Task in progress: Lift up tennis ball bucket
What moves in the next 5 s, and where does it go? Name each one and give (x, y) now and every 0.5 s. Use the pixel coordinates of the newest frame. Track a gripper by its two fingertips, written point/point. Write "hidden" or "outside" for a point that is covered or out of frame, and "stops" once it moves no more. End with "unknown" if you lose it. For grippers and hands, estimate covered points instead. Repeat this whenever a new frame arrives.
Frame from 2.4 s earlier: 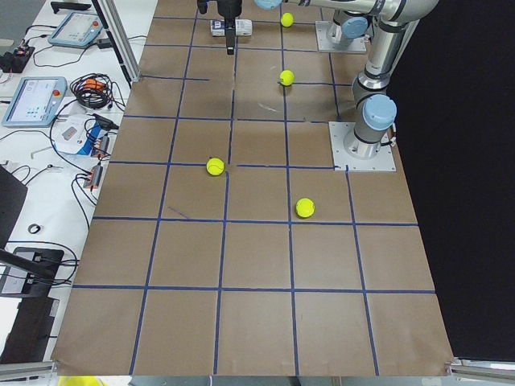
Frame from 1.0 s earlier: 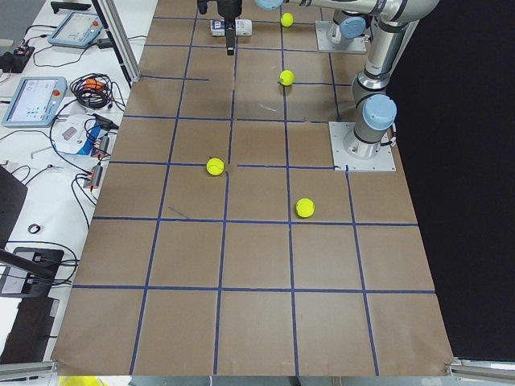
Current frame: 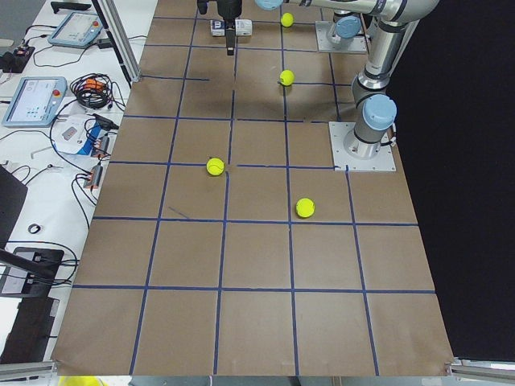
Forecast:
white and blue tennis ball can: (231, 27) (231, 27) (231, 27) (230, 27) (229, 26) (227, 24) (219, 30) (207, 39) (202, 55) (200, 73) (201, 78)
left gripper: outside outside (230, 30)/(230, 23) (230, 29)/(230, 22) (229, 29)/(229, 22) (228, 28)/(228, 21) (222, 34)/(218, 27) (214, 41)/(203, 35) (211, 54)/(195, 50) (211, 69)/(192, 66) (212, 74)/(192, 71)

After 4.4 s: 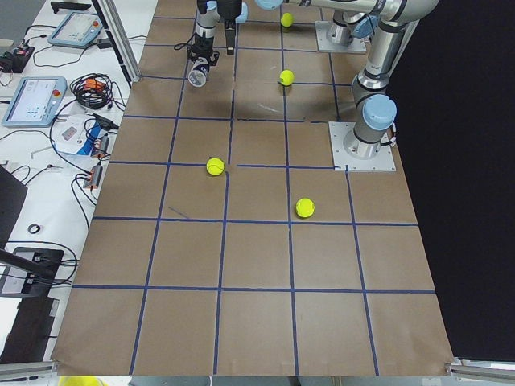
white and blue tennis ball can: (200, 72) (201, 77) (201, 78) (200, 78) hidden hidden (200, 77) (201, 70) (199, 62) (196, 55) (198, 63)
right gripper: (230, 55)/(230, 49) (232, 57)/(232, 51) (218, 70)/(218, 64) (200, 86)/(201, 79) (196, 98)/(196, 92) (196, 98)/(196, 91) (199, 94)/(199, 88) (200, 84)/(200, 79) (198, 66)/(198, 61) (196, 47)/(196, 43) (197, 50)/(197, 46)

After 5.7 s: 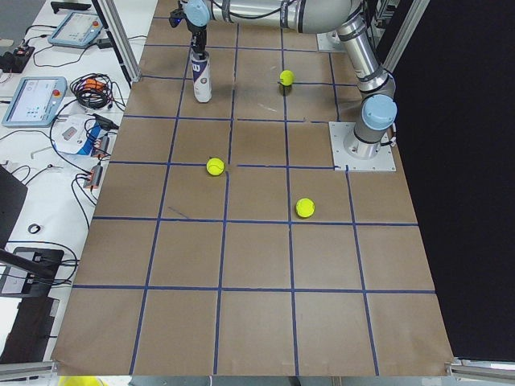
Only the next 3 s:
right gripper: (200, 59)/(200, 54) (210, 54)/(209, 48) (221, 49)/(219, 42) (231, 48)/(228, 40) (238, 54)/(236, 48) (242, 59)/(242, 53) (241, 59)/(241, 53)

